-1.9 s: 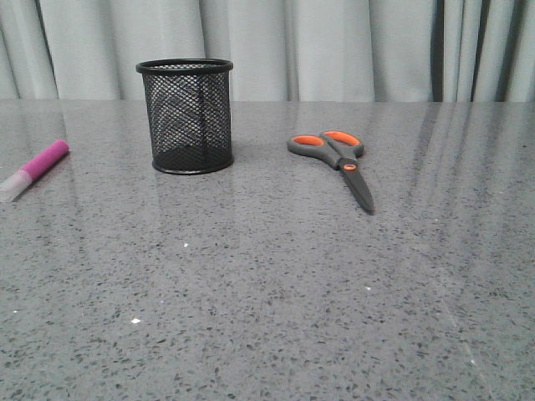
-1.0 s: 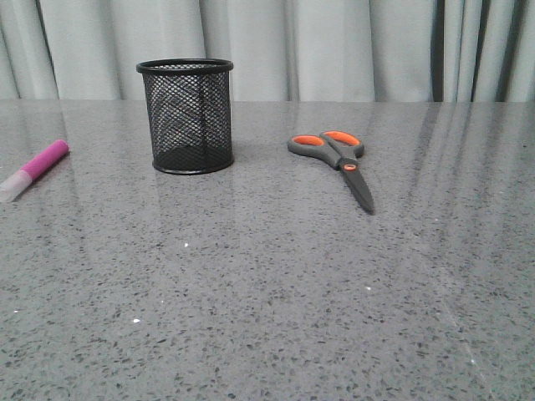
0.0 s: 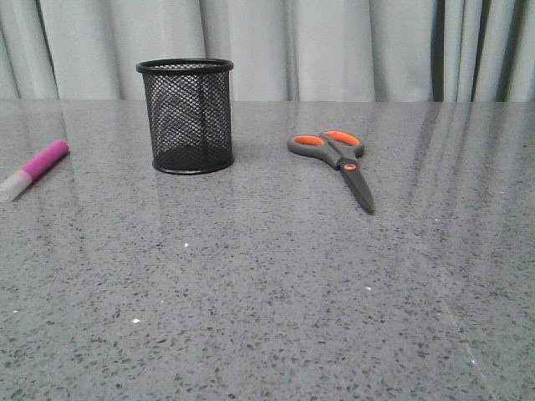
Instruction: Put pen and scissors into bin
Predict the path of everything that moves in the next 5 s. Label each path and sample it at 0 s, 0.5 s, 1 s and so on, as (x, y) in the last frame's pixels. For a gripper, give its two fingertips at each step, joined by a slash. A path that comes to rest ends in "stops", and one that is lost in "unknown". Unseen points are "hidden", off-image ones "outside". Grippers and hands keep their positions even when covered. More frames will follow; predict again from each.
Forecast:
robot's left gripper: outside outside outside outside outside outside outside outside/(19, 179) (11, 203)/(45, 198) (14, 200)/(24, 199) outside

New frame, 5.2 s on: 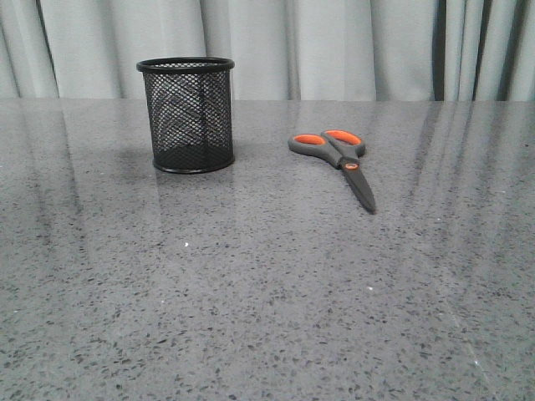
pink pen: hidden (197, 37) (195, 47) (186, 100) stops
robot's left gripper: outside (188, 23)/(198, 24) (195, 48)/(203, 48) (186, 55)/(217, 56) outside outside outside outside outside stops
robot's right gripper: outside outside outside outside outside outside outside (421, 26)/(484, 26) (336, 117)/(385, 112) (324, 149)/(371, 144) (317, 153)/(363, 148)

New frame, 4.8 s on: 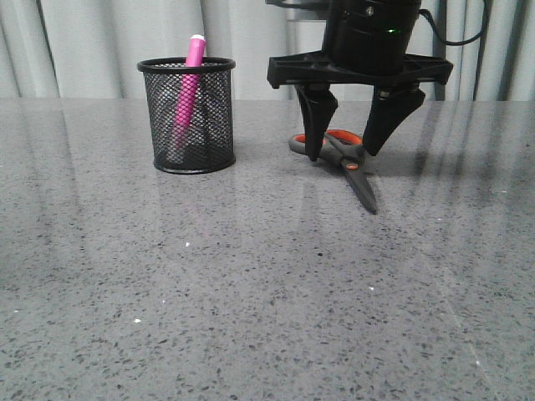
grey and orange scissors: (339, 160) (338, 160) (336, 146) (329, 78) (323, 10) (280, 17) (237, 23) (194, 30) (191, 40) (189, 50) (176, 58)
robot's right gripper: (320, 150)/(366, 146) (317, 160)/(362, 154) (327, 156)/(353, 152) (331, 133)/(350, 130) outside outside outside (184, 5)/(203, 5) (181, 32)/(199, 30) (183, 39)/(201, 37) (181, 39)/(199, 37)

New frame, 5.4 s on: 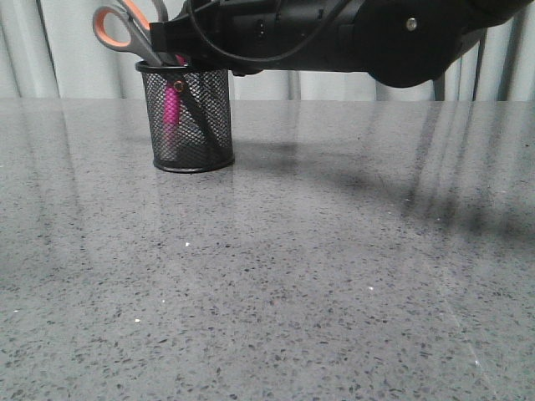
robot's right gripper: (173, 36)/(204, 33) (165, 0)/outside outside outside outside outside outside outside outside stops

